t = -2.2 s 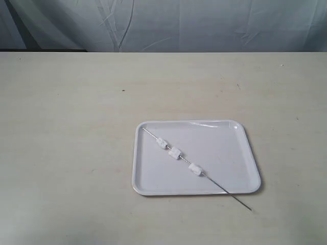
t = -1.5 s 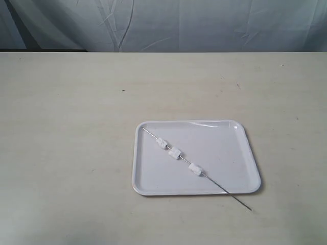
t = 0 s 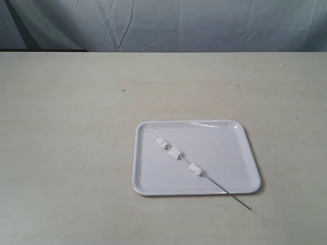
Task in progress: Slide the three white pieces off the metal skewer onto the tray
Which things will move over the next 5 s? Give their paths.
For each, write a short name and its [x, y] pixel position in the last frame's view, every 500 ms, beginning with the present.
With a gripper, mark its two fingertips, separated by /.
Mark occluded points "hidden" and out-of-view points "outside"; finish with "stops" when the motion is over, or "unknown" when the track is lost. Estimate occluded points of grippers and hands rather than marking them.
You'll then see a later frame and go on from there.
metal skewer: [197, 169] [197, 169] [197, 169] [197, 169] [197, 169] [197, 169] [197, 169] [198, 167] [198, 167] [197, 164] [197, 162]
small white piece: [162, 143] [162, 143] [162, 143] [162, 143] [162, 143] [162, 143] [162, 143] [165, 139] [166, 138] [162, 133] [160, 128]
small white piece: [175, 153] [175, 153] [175, 153] [175, 153] [175, 153] [175, 153] [175, 153] [178, 150] [178, 149] [175, 145] [174, 141]
small white piece: [196, 169] [196, 169] [196, 169] [196, 169] [196, 169] [196, 169] [196, 169] [197, 167] [195, 166] [192, 161] [192, 157]
robot's left gripper: outside outside [49, 121]/[49, 121] [101, 134]/[101, 134] [131, 141]/[143, 142] [133, 140]/[144, 141] [133, 140]/[144, 141] [134, 142]/[145, 143] [134, 142]/[145, 143] [131, 134]/[143, 129] [144, 148]/[155, 139]
robot's right gripper: outside outside [294, 161]/[294, 161] [244, 191]/[244, 191] [231, 200]/[240, 191] [236, 210]/[244, 202] [236, 218]/[245, 209] [237, 215]/[238, 214] [237, 218]/[238, 218] [240, 215]/[241, 215] [245, 218]/[245, 218]

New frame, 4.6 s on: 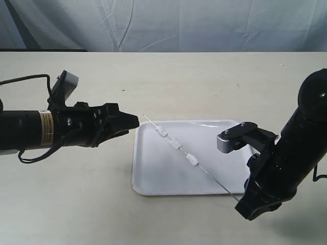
metal skewer: [197, 163] [197, 161] [199, 164] [200, 167] [200, 166] [200, 166] [199, 167] [199, 168] [197, 167] [194, 164] [203, 169]
small white piece: [161, 132] [159, 127] [161, 130] [164, 133] [170, 135] [171, 137] [165, 133] [159, 129] [153, 125] [146, 121] [143, 124]
small white piece: [175, 144] [174, 140] [175, 143] [176, 145] [178, 145] [181, 147] [180, 149] [180, 150] [177, 149] [174, 147] [182, 152]
robot's left gripper: [130, 129]/[141, 122] [148, 146]/[158, 136] [154, 130]/[161, 119] [158, 135]/[165, 123] [171, 134]/[178, 122] [175, 136]/[178, 132] [176, 134]/[178, 131] [157, 123]/[159, 120] [151, 120]/[153, 117] [145, 115]/[147, 112] [139, 110]/[140, 107]
robot's right gripper: [242, 217]/[242, 216] [245, 217]/[246, 217] [248, 225]/[248, 224] [247, 225]/[247, 224] [246, 225]/[247, 224] [247, 225]/[247, 224] [249, 233]/[249, 232] [249, 232]/[250, 231] [247, 227]/[248, 226] [246, 225]/[246, 224] [250, 229]/[250, 228]

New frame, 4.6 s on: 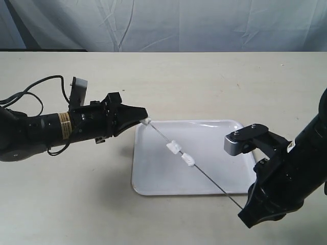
metal skewer: [194, 164] [205, 170] [216, 177] [220, 173] [218, 161] [215, 146] [210, 144] [209, 144] [210, 141] [210, 144] [211, 149]
small white piece: [145, 120] [143, 125] [140, 131] [145, 141] [155, 155] [160, 163] stops
small white piece: [174, 147] [184, 154] [195, 160] [199, 155] [200, 142] [199, 127] [195, 125] [194, 125] [195, 121] [183, 106] [175, 103]
small white piece: [188, 160] [197, 164] [207, 169] [210, 164] [210, 152] [208, 138] [203, 134] [202, 135] [203, 133] [204, 136] [204, 142]
robot's left gripper: [144, 114]/[145, 112] [128, 102]/[129, 99] [131, 121]/[133, 120] [151, 136]/[156, 133] [162, 142]/[173, 135] [174, 136]/[181, 125] [193, 131]/[201, 118] [198, 126]/[206, 113] [200, 128]/[204, 122] [190, 108]/[192, 101] [163, 91]/[165, 85]
robot's right gripper: [246, 225]/[246, 224] [262, 242]/[262, 241] [274, 244]/[274, 243] [280, 228]/[281, 228] [267, 218]/[268, 218] [251, 209]/[251, 209] [244, 206]/[245, 206] [242, 206]/[243, 206] [242, 206]/[243, 206] [245, 210]/[245, 210] [248, 216]/[248, 215]

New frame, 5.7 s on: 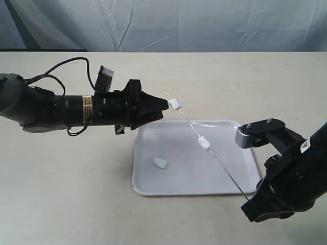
metal skewer: [211, 150] [211, 150] [211, 150] [210, 149] [210, 149] [214, 159] [220, 171] [218, 163] [215, 152] [209, 135] [207, 131]
small white piece: [175, 104] [176, 105] [176, 105] [176, 104] [175, 103] [167, 94] [159, 94] [167, 126] [173, 131] [177, 134] [177, 134]
small white piece: [204, 143] [204, 143] [204, 142] [204, 142] [203, 142] [209, 152] [216, 165] [214, 158] [210, 147] [206, 130] [206, 130]
robot's left gripper: [164, 115]/[170, 104] [175, 112]/[180, 100] [174, 111]/[180, 99] [178, 109]/[183, 99] [178, 104]/[181, 98] [178, 100]/[180, 96] [161, 94]/[162, 90] [168, 135]/[171, 133] [176, 132]/[184, 124] [186, 128]/[192, 118] [206, 127]/[212, 116]
robot's right gripper: [248, 216]/[249, 215] [248, 216]/[248, 215] [247, 215]/[248, 215] [247, 215]/[248, 215] [247, 215]/[248, 215] [247, 216]/[248, 216] [257, 243]/[257, 243] [258, 240]/[258, 240] [256, 236]/[257, 236] [241, 201]/[241, 201] [239, 200]/[240, 199]

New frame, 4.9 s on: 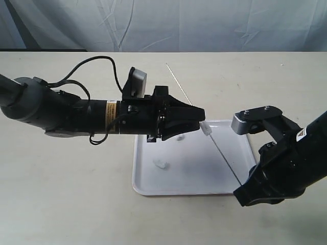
metal skewer: [207, 131] [207, 132] [207, 132] [207, 132] [207, 132] [205, 128] [201, 129] [208, 158] [213, 169] [210, 139] [195, 105]
small white piece: [205, 128] [214, 143] [214, 143] [214, 144] [215, 145] [213, 141] [195, 122] [164, 96] [143, 90] [158, 127] [176, 165]
robot's left gripper: [204, 125]/[210, 115] [207, 135]/[214, 125] [206, 143]/[214, 135] [213, 148]/[221, 140] [219, 145]/[227, 138] [219, 135]/[221, 133] [206, 120]/[207, 118] [160, 88]/[161, 86] [137, 70]/[137, 68] [159, 123]/[160, 122] [173, 144]/[180, 143]
robot's right gripper: [240, 200]/[240, 199] [238, 202]/[239, 201] [238, 202]/[239, 201] [238, 202]/[239, 201] [238, 202]/[239, 201] [237, 200]/[237, 200] [237, 203]/[238, 202] [247, 220]/[248, 220] [261, 244]/[261, 244] [250, 210]/[251, 209] [225, 160]/[225, 159]

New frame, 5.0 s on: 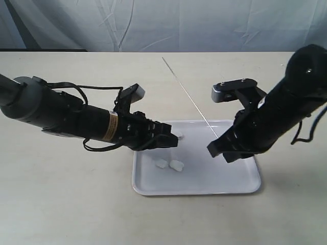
metal skewer: [195, 105] [197, 125] [199, 144] stops
robot's left gripper: [173, 144]/[180, 143] [171, 143]/[180, 143] [174, 130]/[184, 130] [174, 129]/[185, 129] [171, 125]/[181, 125] [115, 44]/[126, 48] outside outside outside outside outside
robot's right gripper: [225, 160]/[225, 159] [218, 177]/[219, 176] [227, 194]/[227, 194] [222, 195]/[230, 192] [225, 188]/[234, 184] [234, 105]/[244, 100] outside outside outside outside outside

